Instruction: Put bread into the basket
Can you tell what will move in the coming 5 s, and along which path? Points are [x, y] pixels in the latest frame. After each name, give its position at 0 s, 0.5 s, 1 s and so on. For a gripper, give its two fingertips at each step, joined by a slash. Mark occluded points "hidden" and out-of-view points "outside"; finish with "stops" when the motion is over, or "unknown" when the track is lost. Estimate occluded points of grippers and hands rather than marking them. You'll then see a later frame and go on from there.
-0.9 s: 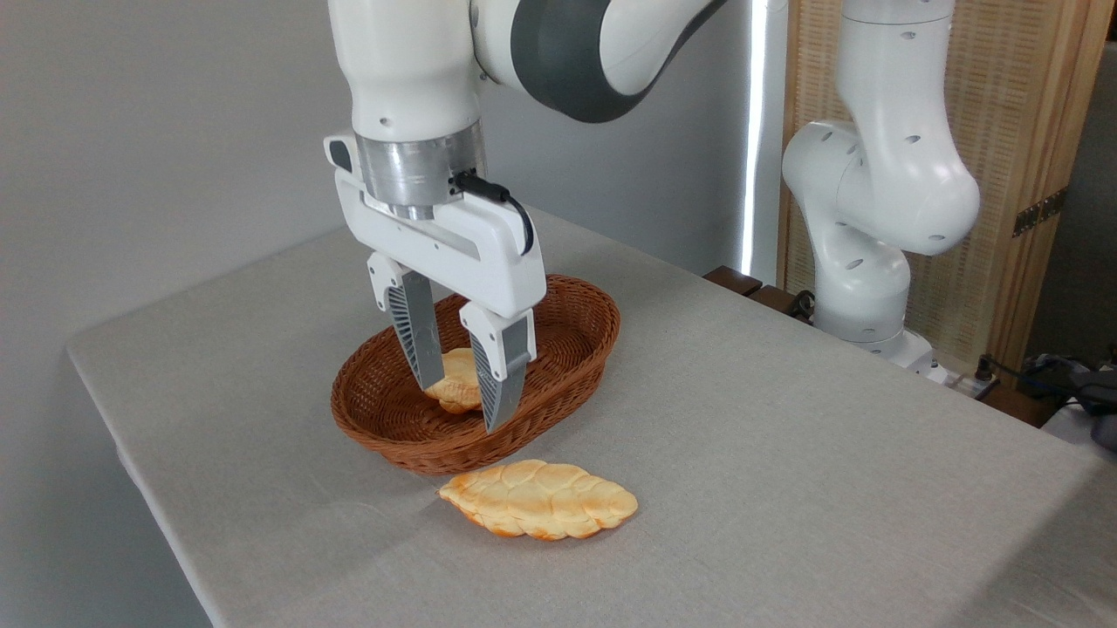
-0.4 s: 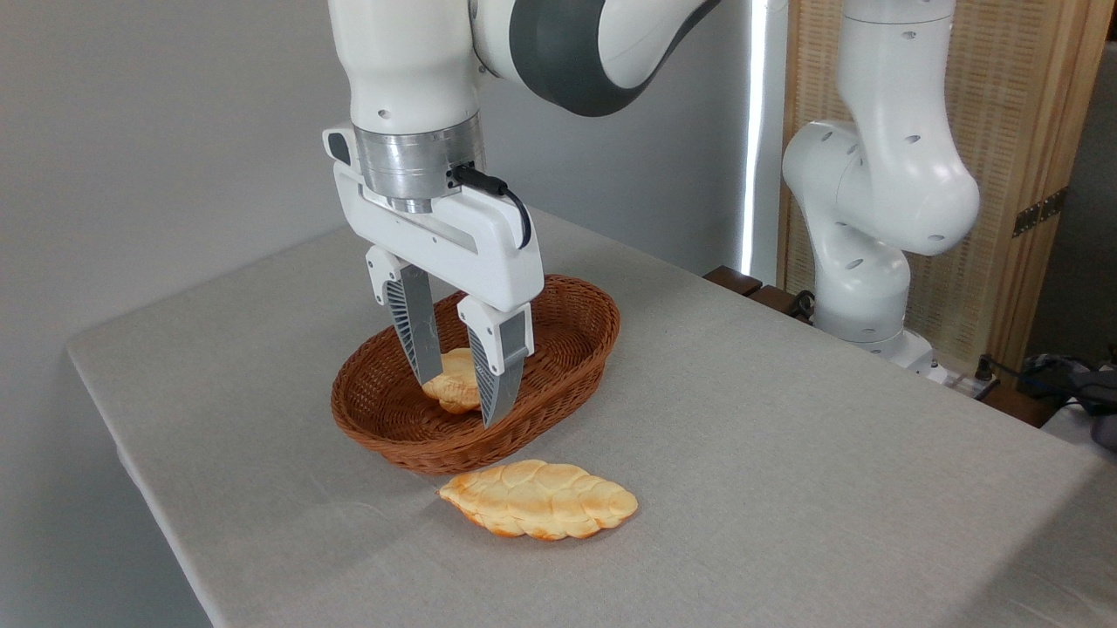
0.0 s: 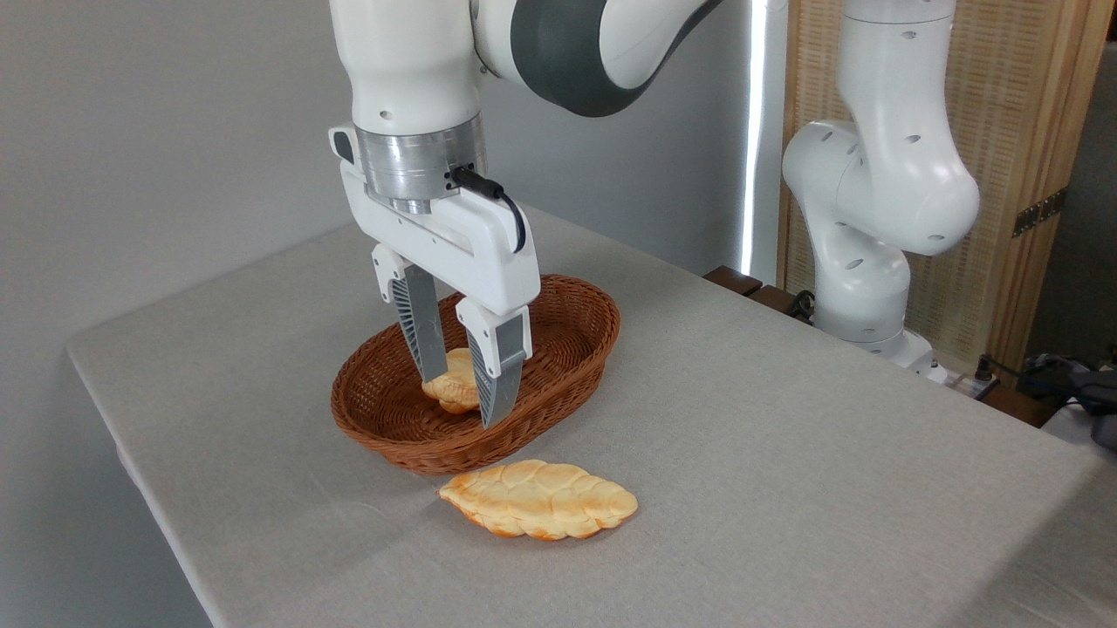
long leaf-shaped bread: [538, 499] [538, 499] [538, 499] [538, 499] [538, 499] [538, 499] [539, 500] [530, 499] [500, 478] [449, 403] [431, 331]
robot gripper: [433, 379]/[490, 426] [506, 384]/[548, 440] [537, 416]/[554, 478] [569, 448]/[560, 517] [579, 465]/[561, 537] [577, 470]/[560, 543] [573, 483]/[562, 533] [562, 488]/[558, 521] [535, 464]/[536, 494] [483, 383]/[490, 408] [459, 314]/[470, 334]

